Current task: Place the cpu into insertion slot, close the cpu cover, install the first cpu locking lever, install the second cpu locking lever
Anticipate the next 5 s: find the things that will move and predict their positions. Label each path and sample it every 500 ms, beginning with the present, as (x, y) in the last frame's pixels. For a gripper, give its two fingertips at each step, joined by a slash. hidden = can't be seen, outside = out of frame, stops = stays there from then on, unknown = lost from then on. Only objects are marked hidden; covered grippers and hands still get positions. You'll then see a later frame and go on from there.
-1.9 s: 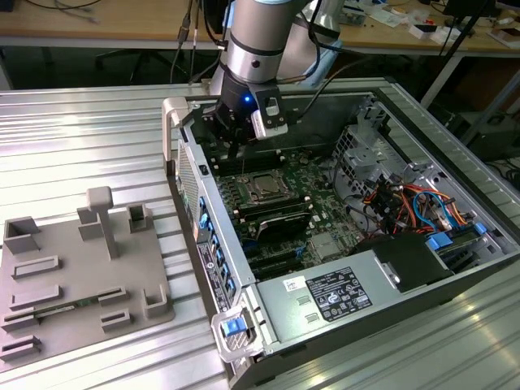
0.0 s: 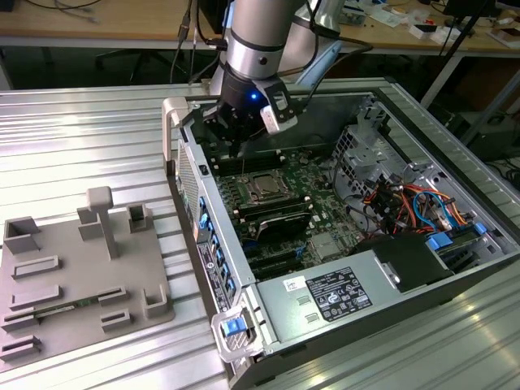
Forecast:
metal CPU locking lever: (244, 159) (245, 159) (246, 159) (251, 162) (257, 165) (257, 165) (257, 165) (257, 165) (257, 166) (259, 168) (260, 170)
gripper: (236, 151)/(235, 151) (236, 152)/(236, 152) (243, 152)/(242, 152) (250, 152)/(249, 152) (253, 153)/(252, 153) (255, 154)/(255, 154) (258, 155)/(258, 155) (261, 157)/(261, 157) (263, 157)/(263, 157) (268, 162)/(268, 162) (269, 162)/(269, 163)

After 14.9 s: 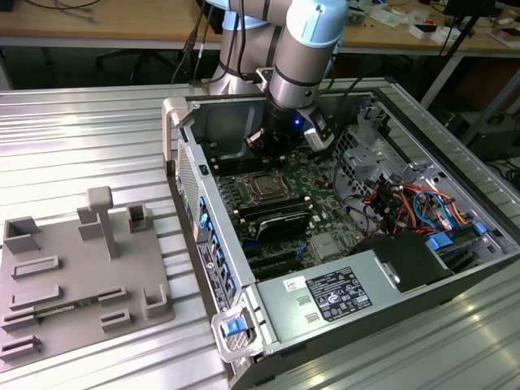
gripper: (270, 164)/(270, 164) (270, 164)/(270, 164) (270, 165)/(270, 165) (270, 164)/(270, 164) (271, 162)/(270, 162) (269, 160)/(269, 160) (268, 157)/(268, 157) (262, 154)/(262, 154) stops

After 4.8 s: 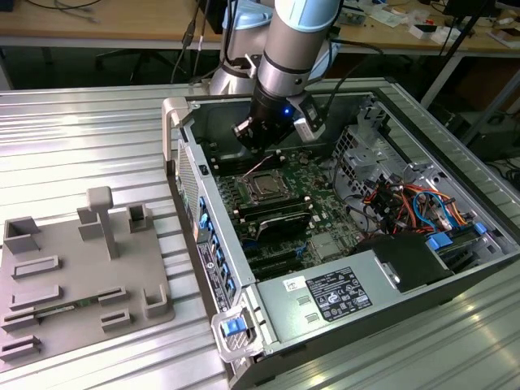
gripper: (259, 154)/(259, 154) (259, 155)/(259, 155) (260, 156)/(259, 156) (260, 157)/(260, 157) (261, 158)/(260, 158) (261, 159)/(261, 160) (263, 161)/(262, 161) (265, 161)/(265, 161) (267, 161)/(266, 161) stops

